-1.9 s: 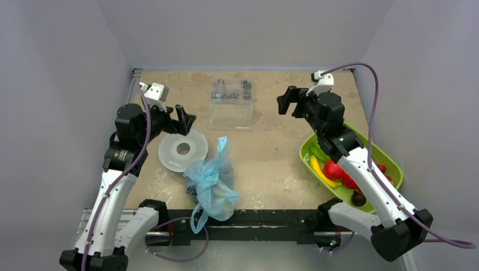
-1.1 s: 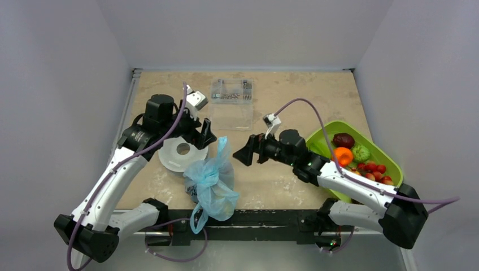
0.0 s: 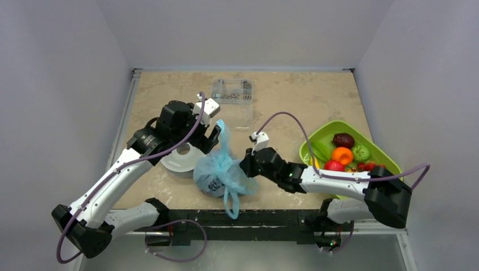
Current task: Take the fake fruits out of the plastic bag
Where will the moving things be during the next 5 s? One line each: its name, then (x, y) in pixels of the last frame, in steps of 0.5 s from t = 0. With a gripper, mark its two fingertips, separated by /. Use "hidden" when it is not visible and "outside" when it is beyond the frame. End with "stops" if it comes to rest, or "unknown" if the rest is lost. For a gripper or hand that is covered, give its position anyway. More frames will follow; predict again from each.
light blue plastic bag: (224, 173) (229, 171) (229, 171) (229, 171) (229, 171) (235, 166) (241, 163) (240, 163) (233, 160) stops
robot's left gripper: (202, 126)/(218, 141) (208, 132)/(222, 147) (205, 129)/(219, 145) (215, 141)/(226, 156) (223, 146)/(231, 158) (224, 146)/(232, 159) (223, 149)/(230, 162) (224, 153)/(225, 154) (209, 138)/(210, 139) (212, 139)/(212, 140) (213, 140)/(213, 141)
robot's right gripper: (239, 165)/(240, 165) (243, 162)/(250, 159) (226, 168)/(241, 159) (233, 168)/(234, 167) (234, 166)/(234, 166) (238, 163)/(239, 163) (237, 156)/(238, 155) (236, 157)/(236, 156) (243, 160)/(243, 160) (250, 162)/(257, 159) (231, 170)/(247, 157)

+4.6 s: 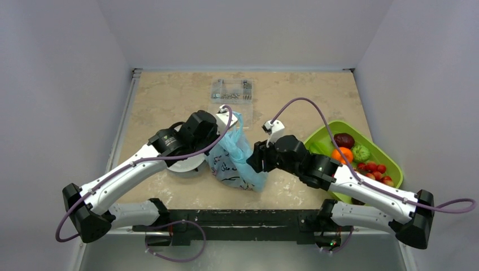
robot's left gripper: (212, 139)/(213, 140) (213, 140)/(213, 141) (211, 139)/(211, 139) (213, 134)/(224, 148) (219, 143)/(220, 145) (209, 135)/(209, 136) (210, 135)/(210, 136) (210, 135)/(211, 136) (205, 133)/(206, 133) (204, 130)/(209, 134) (190, 133)/(210, 145)
robot's right gripper: (247, 161)/(256, 156) (231, 169)/(247, 157) (241, 159)/(244, 157) (238, 158)/(239, 157) (235, 159)/(236, 159) (251, 170)/(253, 169) (240, 163)/(254, 154) (223, 165)/(233, 155) (236, 170)/(237, 169) (254, 165)/(255, 165) (251, 165)/(252, 165)

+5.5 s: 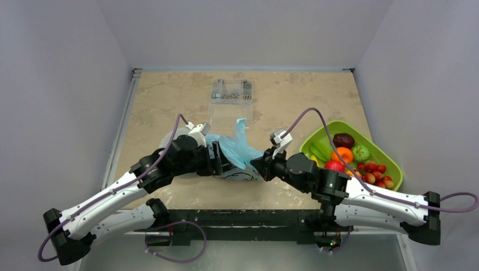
light blue plastic bag: (232, 156) (232, 156) (227, 155) (226, 156) (226, 157) (226, 158) (224, 159) (220, 155) (207, 150) (218, 152) (224, 157)
robot's left gripper: (220, 167)/(234, 166) (229, 156)/(236, 154) (197, 133)/(198, 133) (192, 148)/(192, 148) (190, 153)/(191, 153) (184, 156)/(185, 155) (178, 156)/(179, 156) (168, 162)/(169, 162) (148, 168)/(149, 168) (183, 172)/(184, 172) (189, 170)/(190, 170)
robot's right gripper: (251, 161)/(252, 160) (249, 159)/(250, 158) (250, 155)/(251, 154) (230, 156)/(249, 141) (206, 147)/(223, 129) (203, 145)/(214, 130) (201, 144)/(205, 136) (206, 115)/(207, 114) (235, 73)/(236, 73) (238, 73)/(241, 73) (264, 84)/(287, 88)

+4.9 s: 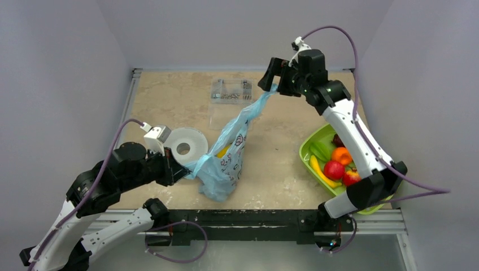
light blue plastic bag: (224, 157) (223, 156) (223, 156) (223, 158) (221, 157) (217, 149) (225, 139) (225, 150) (229, 151) (228, 153) (236, 149)
yellow fake fruit: (223, 152) (223, 152) (224, 152) (225, 152) (225, 151) (228, 147) (231, 122) hidden (225, 138) stops
robot's left gripper: (189, 170)/(190, 170) (190, 170)/(190, 170) (191, 170)/(192, 170) (175, 156)/(197, 165) (199, 129)/(223, 139) (196, 134)/(197, 134) (170, 136)/(171, 136) (190, 138)/(190, 138) (196, 140)/(208, 141) (192, 139)/(209, 150) (211, 151)/(225, 165)
robot's right gripper: (259, 83)/(281, 87) (253, 114)/(275, 116) (228, 143)/(243, 146) (231, 149)/(231, 149) (231, 146)/(232, 146) (242, 141)/(243, 141) (278, 124)/(279, 124) (266, 126)/(272, 125) (249, 130)/(268, 121) (236, 143)/(254, 126) (246, 111)/(248, 110)

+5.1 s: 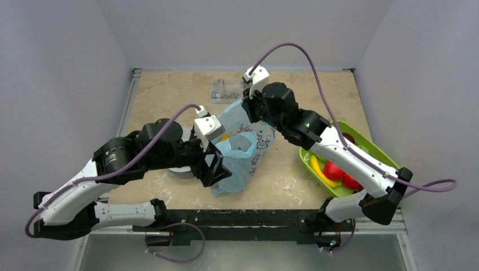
light blue plastic bag: (238, 148) (232, 146) (233, 145) (234, 142) (233, 146) (230, 148) (232, 149) (234, 151) (235, 153) (233, 153) (229, 157)
dark red fake fruit: hidden hidden hidden (236, 155) (239, 158) (238, 159) (236, 159) (234, 158) (231, 157) hidden (231, 166)
yellow fake fruit: (225, 138) hidden (226, 139) (227, 142) (229, 142) (229, 142) (228, 144) (226, 146) (225, 147) (229, 147) (233, 152)
robot's left gripper: (219, 151)/(232, 172) (245, 139)/(252, 165) (242, 149)/(242, 150) (224, 170)/(224, 171) (234, 175)/(235, 176) (233, 175)/(234, 176) (235, 173)/(236, 175) (192, 132)/(215, 150) (206, 130)/(229, 136) (224, 133)/(225, 133) (230, 131)/(230, 131)
robot's right gripper: (243, 104)/(244, 103) (230, 108)/(231, 107) (228, 103)/(229, 103) (236, 88)/(239, 86) (253, 103)/(280, 92) (236, 129)/(243, 124) (226, 148)/(231, 145) (225, 155)/(235, 149) (223, 159)/(233, 153) (217, 190)/(222, 182) (219, 203)/(222, 199)

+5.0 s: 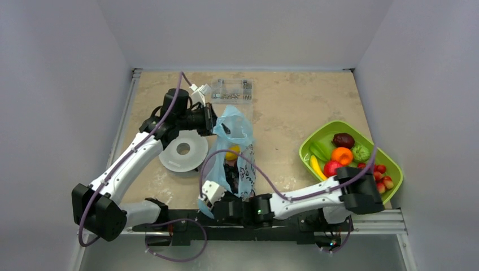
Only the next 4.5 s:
light blue plastic bag: (229, 157) (228, 162) (231, 162) (235, 169) (236, 165) stops
dark red fake fruit: (231, 166) hidden (235, 165) (241, 168) (240, 174) (240, 181) (240, 183) (244, 159) (248, 129) (298, 112)
yellow fake fruit: (233, 153) (241, 148) (237, 151) (242, 151) hidden hidden (243, 150) (241, 151) stops
robot's left gripper: (229, 131)/(230, 131) (214, 139)/(226, 140) (214, 182)/(220, 183) (213, 193)/(214, 193) (214, 189)/(214, 189) (213, 188)/(213, 188) (215, 187)/(216, 187) (213, 185)/(213, 185) stops
robot's right gripper: (218, 201)/(221, 195) (219, 178)/(230, 166) (237, 179)/(245, 174) (247, 183)/(255, 179) (233, 165)/(243, 159) (232, 171)/(246, 161) (235, 170)/(243, 164) (225, 156)/(233, 149) (241, 116)/(251, 109) (309, 81)/(323, 83)

